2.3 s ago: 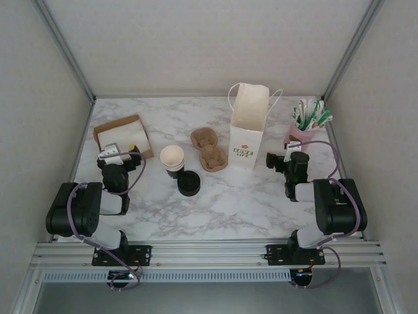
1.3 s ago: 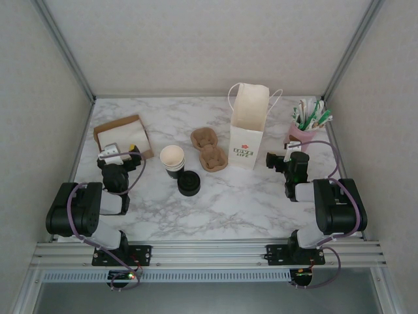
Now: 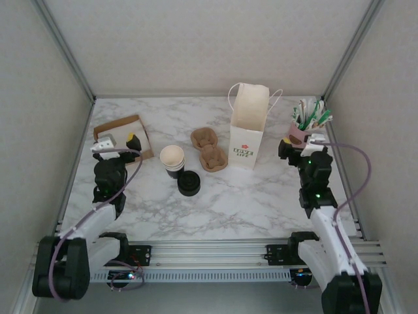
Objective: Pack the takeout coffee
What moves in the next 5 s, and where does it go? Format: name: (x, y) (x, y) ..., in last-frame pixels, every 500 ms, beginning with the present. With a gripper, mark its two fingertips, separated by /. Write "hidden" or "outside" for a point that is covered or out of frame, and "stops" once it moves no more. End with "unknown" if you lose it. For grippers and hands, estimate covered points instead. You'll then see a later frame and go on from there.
robot's left gripper: (106, 140)/(130, 134) (132, 139)/(149, 135) (138, 139)/(156, 136) (137, 145)/(154, 139) (162, 140)/(178, 134) (195, 130)/(201, 128) (217, 131)/(222, 130) (232, 140)/(236, 139) (240, 150)/(245, 149) (228, 143)/(239, 142) (191, 143)/(214, 143)
robot's right gripper: (287, 139)/(311, 142) (292, 154)/(315, 162) (291, 166)/(310, 179) (285, 164)/(302, 177) (274, 162)/(291, 174) (263, 169)/(280, 178) (265, 170)/(283, 179) (266, 172)/(286, 181) (269, 175)/(291, 186) (272, 172)/(293, 184) (260, 172)/(277, 180)

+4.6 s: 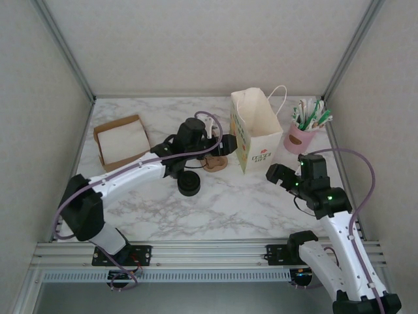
white printed paper bag: (255, 129) (255, 129) (255, 129) (255, 129) (255, 129) (255, 129) (254, 128) (252, 127) (247, 125) (243, 123) (242, 123)
single paper coffee cup: hidden (173, 160) (173, 160) (173, 160) (172, 159) (171, 158) (169, 157) (168, 156) (166, 155) (164, 154) (162, 153)
stack of paper cups: (173, 163) (173, 163) (173, 163) (173, 163) (172, 162) (171, 161) (170, 160) (168, 159) (167, 158) (165, 157) (163, 156)
robot's left gripper: (223, 142)/(236, 141) (185, 144)/(206, 144) (174, 151)/(184, 152) (178, 156)/(183, 157) (180, 157)/(180, 157) (176, 156)/(176, 156) (174, 154)/(174, 154) (174, 154)/(174, 154) (171, 152)/(171, 152) (168, 150)/(168, 150) (167, 150)/(167, 150)
robot's right gripper: (272, 172)/(292, 183) (256, 173)/(273, 180) (242, 180)/(258, 182) (242, 179)/(259, 182) (243, 179)/(260, 181) (240, 177)/(256, 180) (211, 175)/(220, 178) (188, 160)/(192, 163) (182, 158)/(186, 161) (181, 168)/(186, 170) (177, 163)/(182, 165)

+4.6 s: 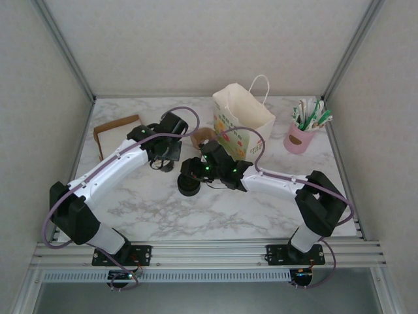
single paper coffee cup: (164, 154) (162, 153) (160, 153) (157, 152) (157, 152) (157, 152) hidden (216, 179) (223, 188) (226, 191) (227, 192)
stack of paper cups: (165, 156) (162, 156) (160, 156) (158, 156) (157, 162) stops
robot's left gripper: (168, 150)/(168, 150) (166, 150)/(166, 150) (162, 151)/(162, 151) (162, 151)/(162, 151) (162, 151)/(162, 151) (162, 143)/(162, 143) (174, 143)/(174, 143) (218, 173)/(218, 173) (233, 190)/(233, 190) (235, 190)/(242, 194) (210, 165)/(234, 173)
robot's right gripper: (182, 169)/(188, 172) (174, 164)/(179, 166) (166, 162)/(170, 164) (164, 158)/(167, 160) (165, 157)/(168, 159) (167, 163)/(172, 166) (193, 166)/(206, 168) (244, 174)/(268, 180) (257, 179)/(281, 186) (259, 179)/(283, 187) (255, 169)/(281, 173)

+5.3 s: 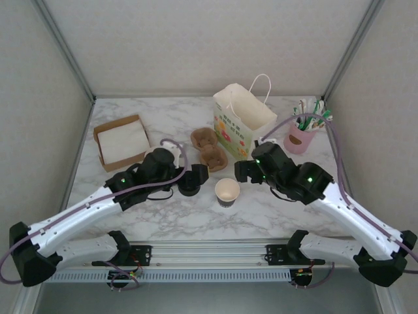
robot's left gripper: (186, 168)/(206, 169) (166, 178)/(178, 172) (163, 187)/(166, 183) (165, 193)/(168, 189) (167, 191)/(169, 188) (167, 191)/(169, 188) (169, 191)/(172, 189) (171, 193)/(173, 190) (171, 193)/(173, 191) (172, 190)/(174, 188) (173, 189)/(175, 186)
robot's right gripper: (240, 166)/(267, 164) (203, 167)/(226, 158) (186, 179)/(205, 168) (179, 182)/(196, 170) (180, 185)/(197, 173) (181, 186)/(198, 175) (182, 187)/(198, 177) (181, 186)/(197, 176) (181, 184)/(198, 174) (182, 183)/(196, 175) (181, 183)/(194, 176)

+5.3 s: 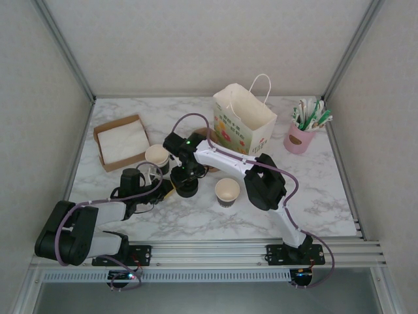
single black cup lid: (187, 181) (186, 178) (186, 175) (191, 174) (204, 175) (216, 179) (228, 185) stops
robot's left gripper: (173, 188)/(175, 186) (173, 189)/(175, 187) (173, 190)/(174, 187) (166, 183)/(172, 178) (161, 169)/(174, 161) (176, 166)/(192, 161) (175, 161)/(193, 158) (171, 160)/(188, 159) stops
robot's right gripper: (180, 184)/(194, 177) (180, 184)/(193, 178) (180, 180)/(194, 173) (182, 175)/(197, 169) (195, 173)/(210, 167) (218, 182)/(235, 176) (223, 186)/(239, 179) (220, 188)/(236, 181) stops

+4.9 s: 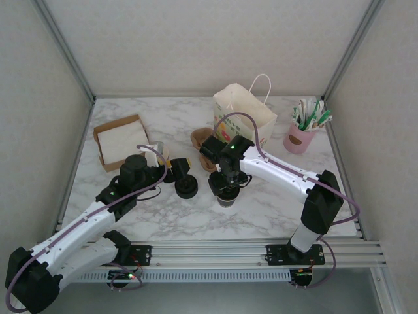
robot's left gripper: (171, 161)/(188, 160) (171, 161)/(188, 160) (171, 161)/(188, 160) (171, 161)/(188, 160) (171, 161)/(188, 160) (172, 161)/(188, 159) (177, 164)/(189, 162) (198, 182)/(201, 182) (202, 191)/(204, 190) (204, 191)/(206, 191) (205, 192)/(207, 192)

